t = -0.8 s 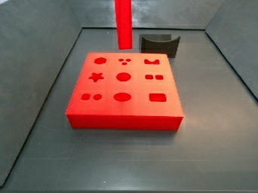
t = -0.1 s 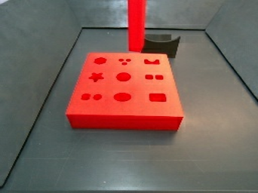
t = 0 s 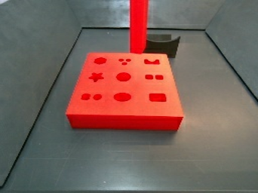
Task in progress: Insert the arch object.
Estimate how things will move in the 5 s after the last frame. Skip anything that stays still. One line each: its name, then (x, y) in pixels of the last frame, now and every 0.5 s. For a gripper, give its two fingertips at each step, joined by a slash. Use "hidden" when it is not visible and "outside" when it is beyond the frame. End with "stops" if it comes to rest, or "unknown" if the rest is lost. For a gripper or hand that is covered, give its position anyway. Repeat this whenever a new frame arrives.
red arch peg: (139, 25) (144, 31) (146, 31) (147, 29) (151, 28) (155, 30) (158, 31) (158, 33) (153, 38) (151, 44) (151, 46)
red block with shaped holes: (125, 91) (125, 91) (125, 91) (125, 91) (125, 91) (125, 91) (125, 91) (124, 91) (122, 92) (119, 91) (119, 90)
gripper: outside outside (157, 11)/(144, 7) (155, 9)/(146, 4) (154, 7)/(149, 2) (164, 14)/(162, 9) (158, 17)/(157, 12) (162, 19)/(160, 14) (155, 29)/(155, 24) (152, 42)/(152, 35) (152, 43)/(152, 36)

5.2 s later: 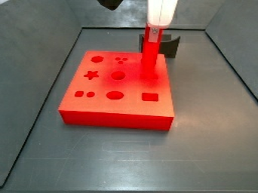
red arch peg: (151, 46) (146, 43) (145, 42) (144, 42) (144, 42) (147, 42) (145, 42) (144, 42) (146, 43) stops
red block with shaped holes: (119, 90) (117, 87) (116, 87) (115, 87) (114, 87) (112, 85) stops
gripper: (152, 43)/(152, 36) (146, 39)/(146, 33) (145, 39)/(145, 33) (145, 39)/(145, 33) (144, 39)/(144, 33) (148, 39)/(148, 33) (145, 38)/(147, 33) (143, 38)/(145, 33) (145, 39)/(148, 33) stops

